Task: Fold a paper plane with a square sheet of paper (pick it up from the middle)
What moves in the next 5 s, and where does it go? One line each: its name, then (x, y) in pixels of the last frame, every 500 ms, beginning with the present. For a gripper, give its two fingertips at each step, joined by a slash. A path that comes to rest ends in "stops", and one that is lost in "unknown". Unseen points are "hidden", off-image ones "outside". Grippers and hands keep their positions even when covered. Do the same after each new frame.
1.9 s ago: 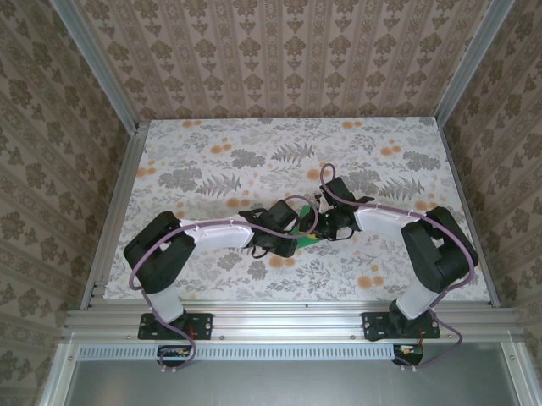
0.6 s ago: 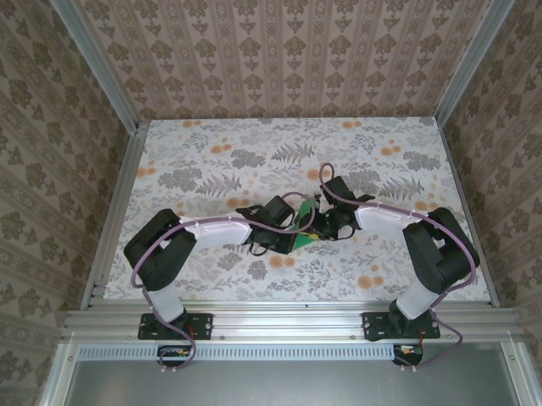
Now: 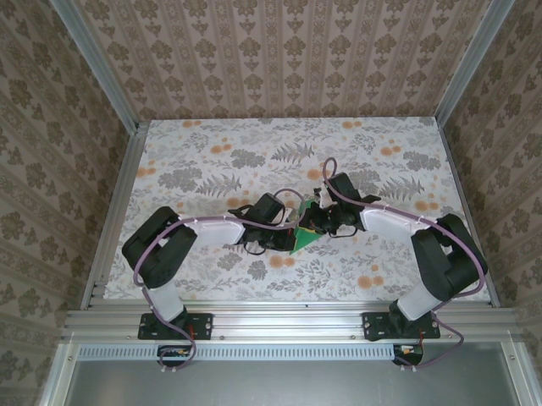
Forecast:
robot's right gripper: (298, 225)/(301, 227) (297, 229)/(299, 230) (298, 228)/(299, 228) (298, 226)/(299, 226) (297, 226)/(299, 227) (294, 223)/(296, 225) (300, 227)/(302, 228) (301, 225)/(304, 227) (304, 213)/(306, 214) (307, 212)/(311, 214) (302, 226)/(304, 227)

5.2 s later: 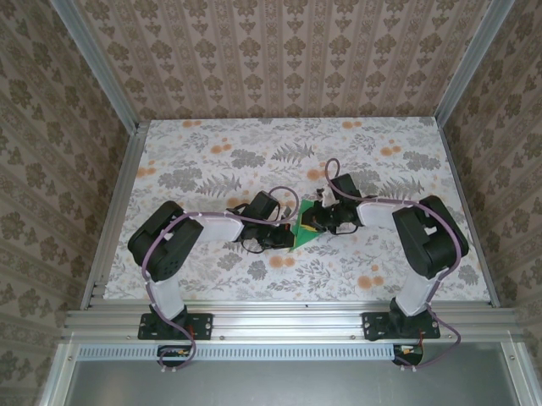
robot's left gripper: (293, 244)/(293, 244) (288, 244)/(291, 243) (288, 242)/(288, 242) (287, 242)/(288, 242) (282, 242)/(286, 241) (281, 235)/(291, 234) (282, 235)/(285, 235) (281, 233)/(290, 233) (279, 229)/(290, 230) (285, 232)/(298, 234) (288, 236)/(291, 237)

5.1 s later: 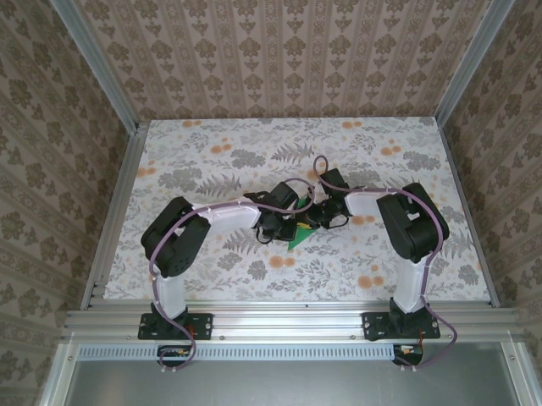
robot's right gripper: (294, 222)/(296, 224) (303, 204)/(305, 206) (308, 214)/(314, 218) (307, 216)/(314, 221) (312, 218)/(320, 222) (308, 219)/(310, 221) stops

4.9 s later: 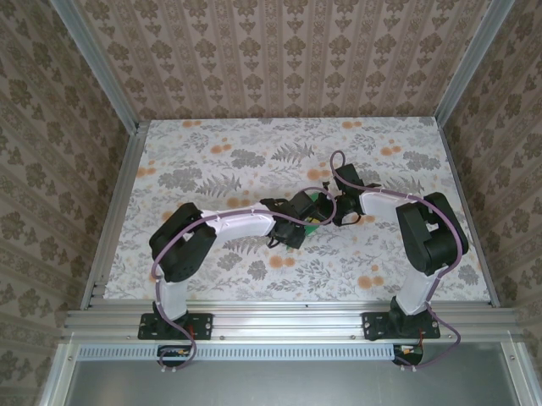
green folded paper: (305, 218) (305, 218) (302, 220) (299, 222) (296, 222) stops
robot's left gripper: (288, 236)/(296, 239) (292, 237)/(293, 238) (287, 240)/(287, 240) (287, 241)/(287, 241) (286, 241)/(287, 241) (281, 238)/(283, 238) (281, 236)/(281, 236) (281, 235)/(282, 235) (279, 238)/(283, 238) (278, 238)/(279, 238) (280, 227)/(282, 227)
robot's right gripper: (306, 218)/(307, 218) (306, 217)/(307, 218) (305, 210)/(312, 214) (297, 217)/(298, 217) (291, 218)/(292, 218) (290, 218)/(290, 218) (290, 216)/(291, 217) (283, 217)/(283, 218) stops

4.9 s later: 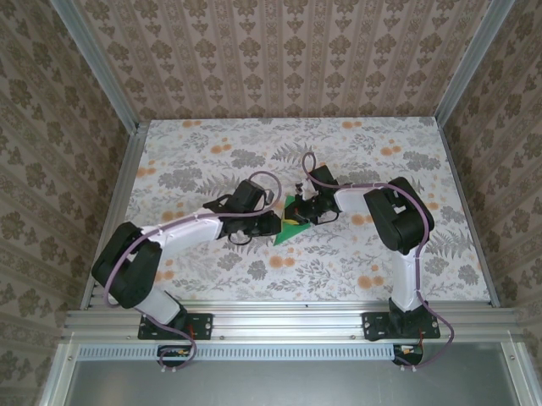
robot's left gripper: (275, 229)/(279, 228) (285, 233)/(285, 233) (280, 237)/(280, 237) (278, 241)/(278, 240) (272, 249)/(273, 249) (276, 228)/(278, 228) (281, 236)/(281, 236) stops
robot's right gripper: (284, 220)/(284, 220) (284, 219)/(284, 220) (284, 220)/(285, 220) (284, 221)/(284, 221) (284, 221)/(284, 221) (284, 221)/(284, 221) (285, 220)/(285, 220) (284, 219)/(285, 219) (284, 225)/(285, 226) (289, 217)/(290, 217) (296, 202)/(297, 203)

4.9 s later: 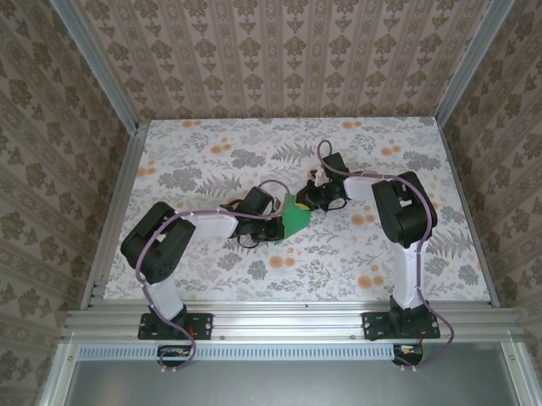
green folded paper: (293, 217) (293, 216) (294, 217) (295, 222) (296, 226) (300, 237) stops
robot's left gripper: (281, 236)/(282, 236) (281, 236)/(282, 236) (281, 236)/(282, 236) (284, 241)/(284, 241) (286, 257)/(288, 257) (286, 241)/(287, 241) (286, 242)/(286, 242) (293, 236)/(294, 236) (291, 243)/(291, 243) stops
robot's right gripper: (296, 203)/(297, 204) (306, 189)/(307, 190) (303, 187)/(304, 188) (294, 209)/(295, 210) (294, 215)/(295, 215) (295, 222)/(298, 223) (304, 214)/(311, 217) (312, 228)/(323, 233) (310, 233)/(321, 238) (307, 233)/(316, 238) (300, 232)/(308, 237)

